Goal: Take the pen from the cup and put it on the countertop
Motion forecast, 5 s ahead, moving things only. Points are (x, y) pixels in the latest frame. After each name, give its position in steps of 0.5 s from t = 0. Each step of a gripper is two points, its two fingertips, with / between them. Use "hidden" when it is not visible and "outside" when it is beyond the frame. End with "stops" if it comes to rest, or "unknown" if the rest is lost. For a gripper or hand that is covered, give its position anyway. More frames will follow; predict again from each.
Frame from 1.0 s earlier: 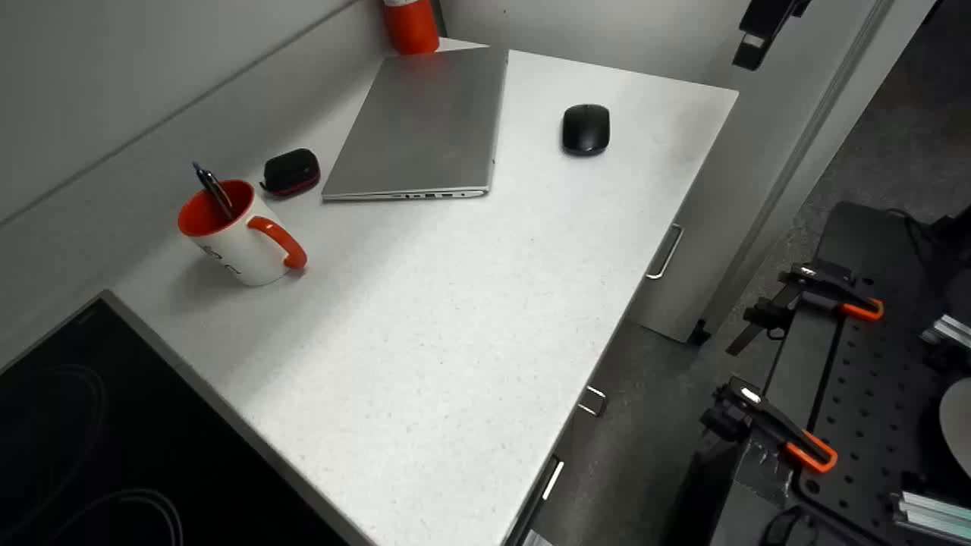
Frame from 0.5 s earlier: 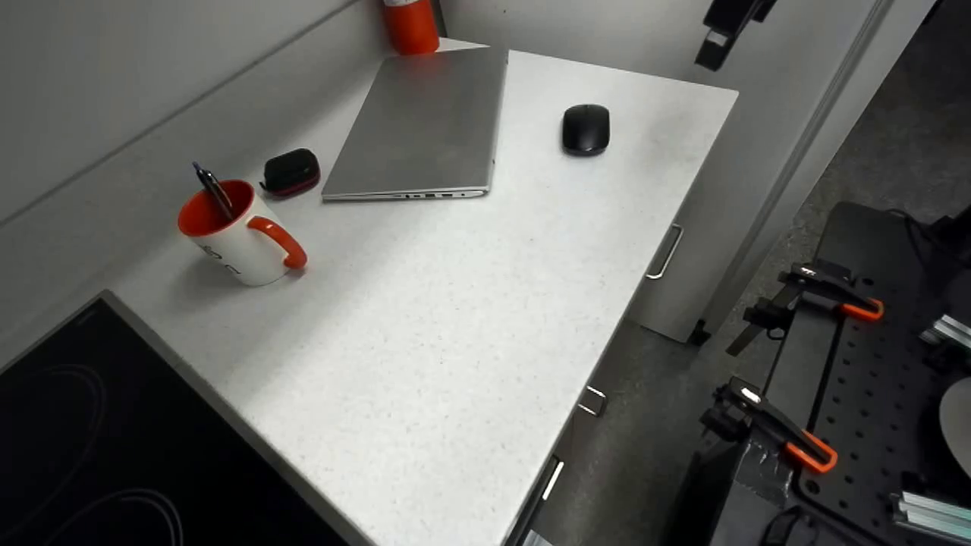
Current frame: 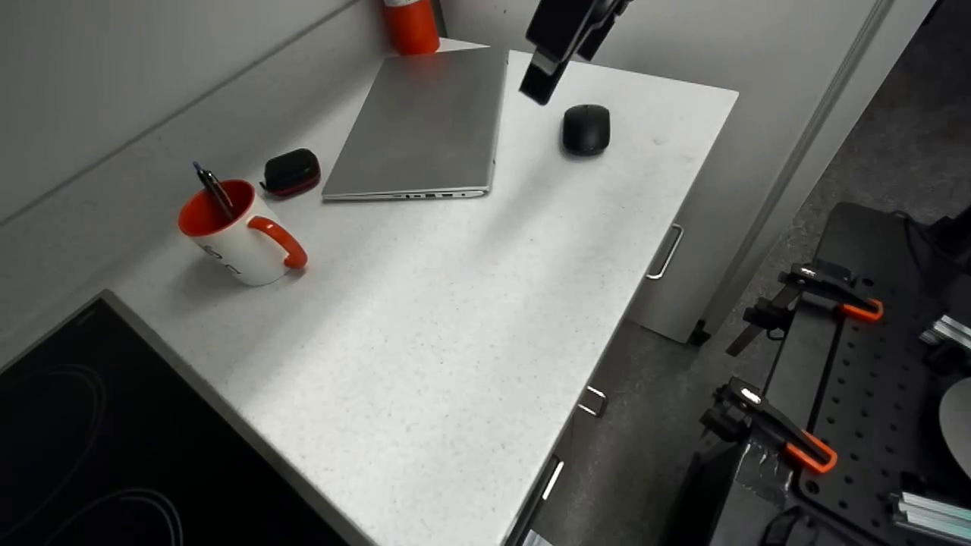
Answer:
black robot gripper: (532, 99)/(584, 56) (462, 117)/(518, 73) (392, 136)/(452, 89) (324, 154)/(388, 106) (294, 165)/(358, 118) (267, 167)/(333, 118) (199, 185)/(271, 132) (189, 193)/(259, 139) (178, 200)/(246, 147) (184, 189)/(222, 158) (189, 168)/(199, 160)

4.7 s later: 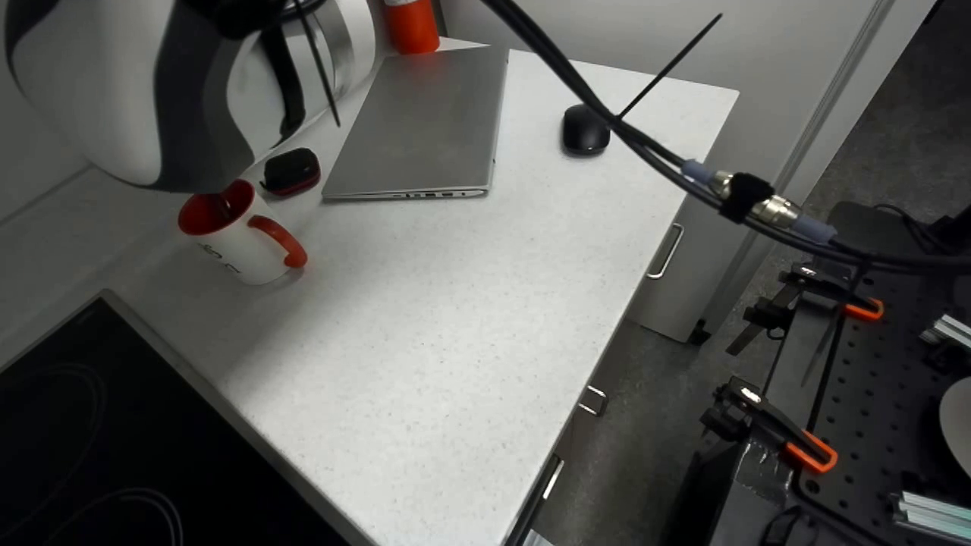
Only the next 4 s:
black pen: (231, 215) (226, 208) (183, 179) (153, 130) (236, 103) (391, 156) (456, 227) (457, 260) (457, 264)
black robot gripper: (194, 173)/(205, 164) (184, 164)/(193, 157) (129, 129)/(140, 121) (95, 64)/(106, 57) (181, 34)/(192, 28) (340, 108)/(351, 102) (396, 197)/(408, 189) (375, 222)/(401, 195) (348, 216)/(394, 173)

